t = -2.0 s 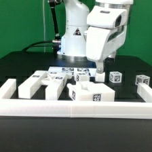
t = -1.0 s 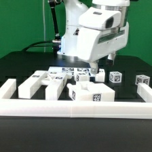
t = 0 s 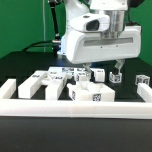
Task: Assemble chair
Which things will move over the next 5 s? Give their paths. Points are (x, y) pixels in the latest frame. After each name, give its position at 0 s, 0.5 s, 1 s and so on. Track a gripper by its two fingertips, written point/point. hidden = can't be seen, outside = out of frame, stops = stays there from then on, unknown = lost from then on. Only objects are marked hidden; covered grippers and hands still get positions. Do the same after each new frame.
white chair seat: (92, 93) (92, 93) (92, 93) (91, 93) (91, 93) (100, 93) (108, 95) (118, 96) (125, 97) (125, 97) (124, 97)
gripper: (92, 78)/(113, 75) (92, 88)/(112, 84) (92, 94)/(111, 90) (100, 92)/(103, 91) (101, 92)/(102, 91) (111, 93)/(112, 93) (122, 98)/(123, 97) (133, 101)/(135, 101) (142, 100)/(143, 99) (128, 100)/(141, 100) (113, 83)/(137, 82)

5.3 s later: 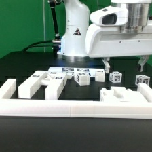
gripper: (112, 72)/(136, 71) (130, 73)/outside (128, 74)/(150, 73) (109, 68)/(130, 67) (103, 68)/(124, 68) (92, 69)/(112, 69) (89, 68)/(109, 68) (88, 69)/(108, 69) (89, 70)/(109, 70) stops

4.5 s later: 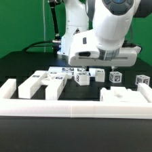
white chair leg: (82, 79) (82, 79) (82, 79) (82, 79) (82, 79) (82, 79) (82, 79) (83, 78) (84, 77) stops
gripper: (89, 70)/(108, 70) (89, 71)/(108, 71) (89, 72)/(108, 72) (90, 72)/(109, 72) (91, 72)/(110, 72) (91, 73)/(110, 72) (87, 70)/(107, 70) (88, 72)/(108, 72) (90, 72)/(109, 72) (91, 72)/(110, 72) (91, 73)/(110, 73)

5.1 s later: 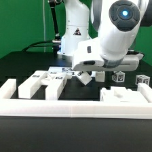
white chair leg: (100, 75) (100, 75) (101, 74) (105, 70) (109, 65) (109, 63) (109, 64) (109, 65) (117, 65) (127, 66) (136, 69)
white chair leg: (84, 77) (82, 78) (81, 79) stops
gripper: (91, 74)/(110, 74) (93, 76)/(107, 76) (96, 76)/(105, 76) (100, 73)/(109, 72) (104, 66)/(113, 65) (106, 62)/(116, 61) (104, 61)/(115, 61) (106, 58)/(117, 58) (111, 55)/(122, 56) (117, 58)/(129, 58) (135, 62)/(146, 62)

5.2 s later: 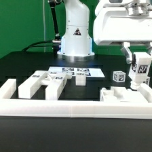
white chair leg: (140, 71) (143, 74) (143, 76) (142, 82) (143, 85) stops
gripper: (134, 62)/(146, 62) (137, 66)/(148, 66) (138, 68)/(149, 68) (137, 74)/(148, 74) (137, 77)/(149, 77) (137, 76)/(149, 76) (130, 76)/outside (130, 68)/outside (131, 73)/outside (127, 74)/outside (129, 77)/outside

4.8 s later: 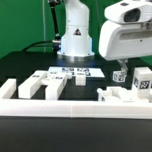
white chair seat: (122, 97) (122, 97) (122, 97) (125, 96) (127, 96) (129, 97) (131, 97) stops
white chair leg: (142, 85) (142, 85) (142, 85) (142, 85) (144, 85) (146, 85) (149, 85) stops
gripper: (129, 75)/outside (130, 76)/outside (137, 75)/(148, 73) (136, 74)/(149, 74) (137, 73)/(150, 75) (144, 73)/outside (149, 73)/outside (149, 73)/outside (142, 73)/outside (137, 74)/outside (135, 76)/outside

